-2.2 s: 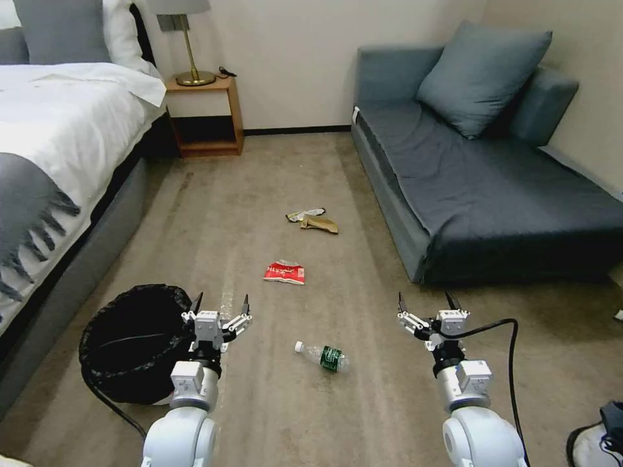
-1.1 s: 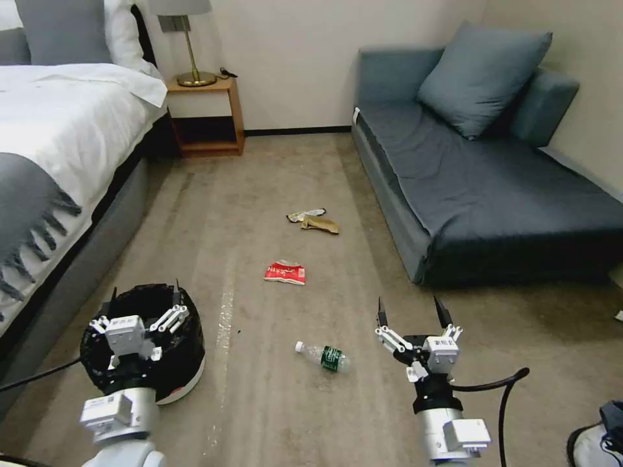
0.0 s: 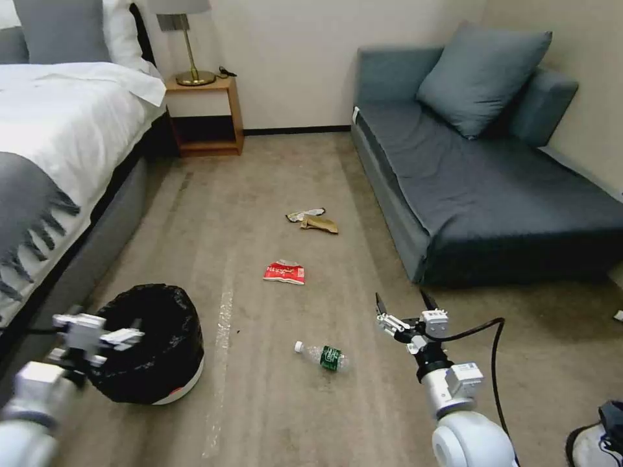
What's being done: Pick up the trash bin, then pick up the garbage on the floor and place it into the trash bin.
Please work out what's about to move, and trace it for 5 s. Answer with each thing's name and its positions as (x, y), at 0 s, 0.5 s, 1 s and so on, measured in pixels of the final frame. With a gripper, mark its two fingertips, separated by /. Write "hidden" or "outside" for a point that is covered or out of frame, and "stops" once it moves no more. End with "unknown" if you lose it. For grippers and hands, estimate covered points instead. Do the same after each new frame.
trash bin with black liner: (141, 344) (141, 344) (141, 344) (141, 344) (142, 344) (143, 335) (142, 333) (138, 350) (131, 349) stops
clear plastic bottle with green label: (323, 356) (323, 356) (323, 356) (323, 356) (323, 356) (323, 356) (323, 356) (323, 356) (324, 365) (324, 384) (324, 399)
red snack packet: (284, 272) (284, 272) (284, 272) (284, 272) (284, 272) (284, 272) (284, 272) (284, 272) (284, 278) (284, 289) (283, 297)
brown paper wrapper: (319, 225) (319, 225) (319, 225) (319, 225) (319, 225) (319, 225) (319, 225) (319, 225) (320, 228) (320, 236) (320, 241)
yellow and silver wrapper: (305, 214) (305, 214) (305, 214) (305, 214) (305, 214) (305, 214) (305, 214) (305, 214) (305, 218) (305, 225) (305, 230)
left gripper: (78, 306)/(139, 318) (66, 308)/(116, 318) (61, 312)/(100, 320) (84, 320)/(110, 330) (101, 329)/(112, 337) (105, 327)/(107, 330) (106, 324)/(108, 327) (102, 338)/(104, 341) (91, 339)/(93, 342) (90, 339)/(92, 342) (90, 344)/(92, 347)
right gripper: (376, 292)/(421, 289) (378, 293)/(423, 291) (379, 294)/(424, 292) (378, 295)/(423, 293) (377, 296)/(422, 293) (375, 298)/(420, 293) (366, 310)/(410, 300) (349, 325)/(391, 313) (335, 341)/(373, 323) (330, 366)/(361, 343) (326, 397)/(348, 375)

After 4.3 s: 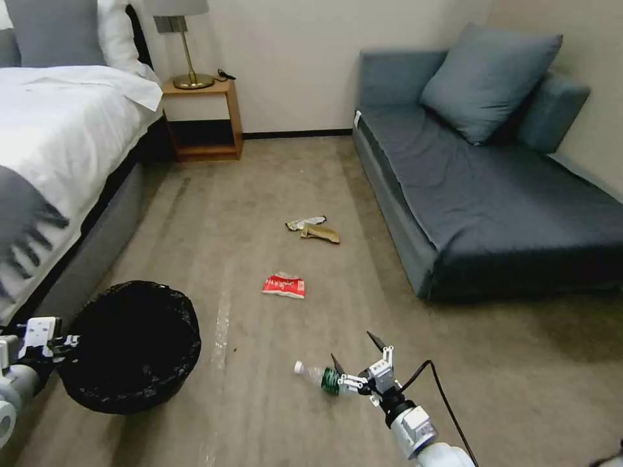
trash bin with black liner: (129, 347) (130, 352) (130, 356) (131, 359) (135, 361) (141, 364) (148, 366) (142, 373) (135, 373) (128, 377) (122, 377)
clear plastic bottle with green label: (324, 378) (324, 393) (324, 408) (319, 400) (278, 379) (222, 378) (167, 376) (151, 381) (145, 382) (139, 386) (135, 387)
red snack packet: (284, 286) (283, 294) (283, 302) (282, 306) (282, 306) (282, 306) (282, 306) (282, 306) (282, 312) (279, 342) (274, 391)
brown paper wrapper: (320, 233) (320, 239) (320, 245) (320, 247) (320, 247) (320, 247) (320, 247) (320, 247) (320, 252) (321, 271) (322, 302)
yellow and silver wrapper: (306, 223) (305, 228) (305, 233) (305, 234) (305, 234) (305, 234) (305, 234) (305, 234) (304, 239) (304, 256) (303, 284)
left gripper: (90, 338)/(92, 341) (90, 342)/(92, 345) (90, 347)/(92, 349) (91, 350)/(93, 353) (95, 351)/(97, 354) (102, 353)/(104, 356) (109, 355)/(111, 358) (100, 363)/(102, 366) (92, 365)/(94, 368) (85, 369)/(87, 371) (79, 370)/(81, 373)
right gripper: (331, 353)/(367, 331) (328, 385)/(353, 362) (325, 416)/(339, 394) (319, 414)/(328, 397) (272, 386)/(287, 368) (207, 372)/(230, 349) (142, 358)/(173, 331) (215, 327)/(252, 295) (274, 336)/(309, 308) (275, 360)/(306, 329) (268, 400)/(292, 363)

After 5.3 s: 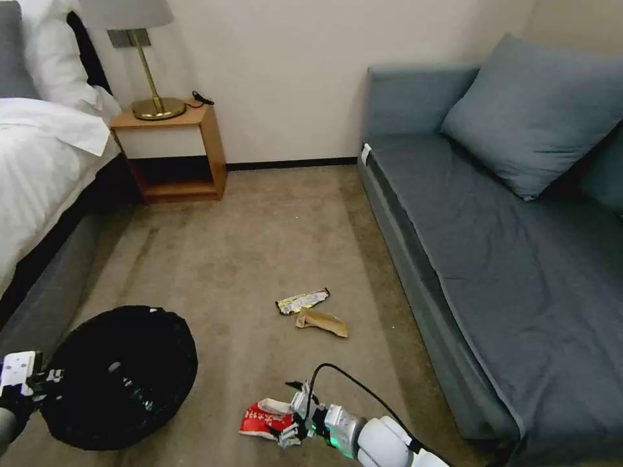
red snack packet: (272, 420) (272, 420) (273, 419) (278, 400) (255, 353) (184, 331) (152, 346) (159, 373) (160, 372) (159, 372) (153, 376)
brown paper wrapper: (322, 321) (322, 321) (322, 321) (322, 321) (322, 321) (322, 321) (322, 321) (322, 321) (322, 321) (323, 334) (325, 358)
yellow and silver wrapper: (303, 301) (303, 301) (303, 301) (303, 301) (303, 301) (303, 301) (303, 301) (303, 301) (303, 301) (303, 312) (303, 333)
right gripper: (264, 424)/(284, 383) (263, 417)/(277, 385) (267, 410)/(272, 397) (273, 391)/(274, 387) (252, 345)/(254, 341) (186, 319)/(189, 315) (146, 329)/(158, 313) (135, 346)/(162, 310) (244, 337)/(272, 300) (268, 346)/(295, 310) (283, 366)/(306, 330)

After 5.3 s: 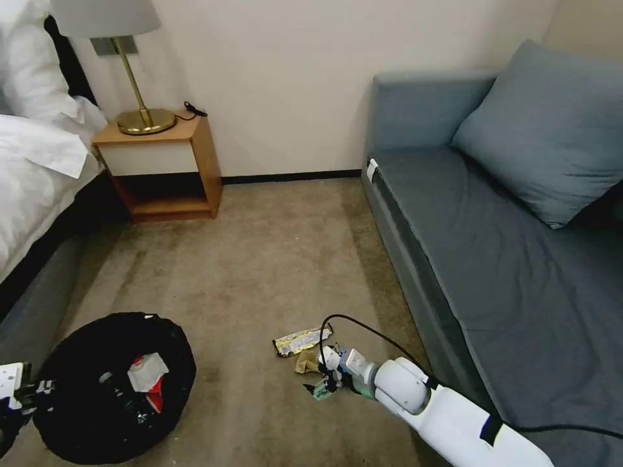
brown paper wrapper: (325, 368) (325, 368) (325, 368) (296, 358) (222, 334) (149, 310) (114, 337) (120, 371) (137, 400) (143, 397) (143, 396)
yellow and silver wrapper: (303, 341) (303, 341) (303, 341) (303, 341) (303, 341) (303, 341) (303, 341) (303, 341) (303, 341) (302, 358) (301, 398)
right gripper: (303, 383)/(320, 347) (312, 377)/(325, 348) (320, 374)/(327, 358) (294, 361)/(297, 355) (222, 336)/(224, 332) (149, 311)/(152, 308) (108, 347)/(117, 332) (112, 365)/(135, 329) (161, 350)/(193, 310) (219, 353)/(250, 319) (264, 377)/(286, 345)

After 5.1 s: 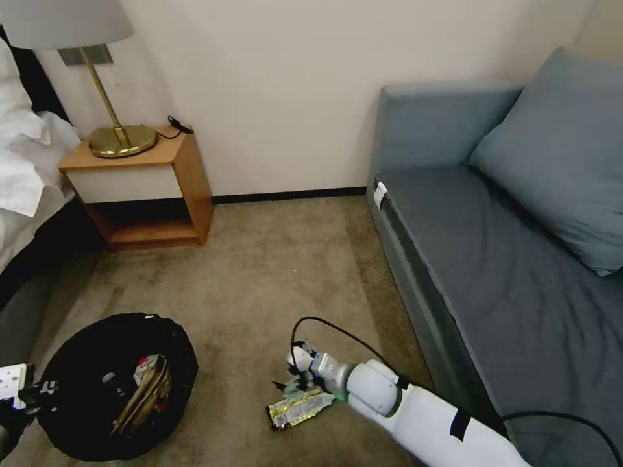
yellow and silver wrapper: (301, 406) (301, 404) (298, 400) (243, 368) (174, 329) (127, 327) (115, 381) (111, 400) (120, 393) (120, 391) (112, 398)
right gripper: (273, 381)/(293, 350) (309, 409)/(313, 381) (305, 405)/(307, 395) (252, 376)/(254, 371) (188, 342)/(190, 338) (135, 337)/(144, 326) (100, 376)/(125, 344) (124, 352)/(158, 309) (231, 301)/(270, 270) (334, 289)/(379, 277) (366, 294)/(414, 287)

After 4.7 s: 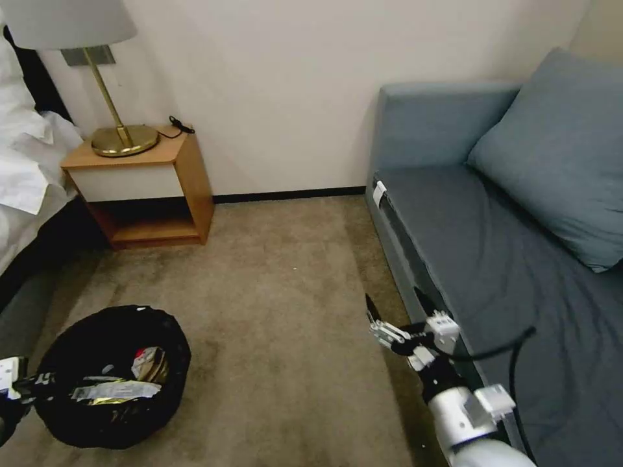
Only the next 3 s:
trash bin with black liner: (112, 377) (104, 385) (98, 386) stops
red snack packet: (150, 371) (142, 377) (136, 377) (134, 378) (133, 378) hidden hidden
brown paper wrapper: (139, 384) (132, 388) (127, 388) (124, 390) (124, 390) hidden hidden
yellow and silver wrapper: (116, 392) (110, 401) (102, 404) stops
left gripper: (63, 376)/(65, 378) (54, 394)/(55, 397) (47, 386)/(56, 395) (29, 341)/(73, 333) (55, 301)/(119, 295) (112, 320)/(182, 318) (111, 320)/(181, 318)

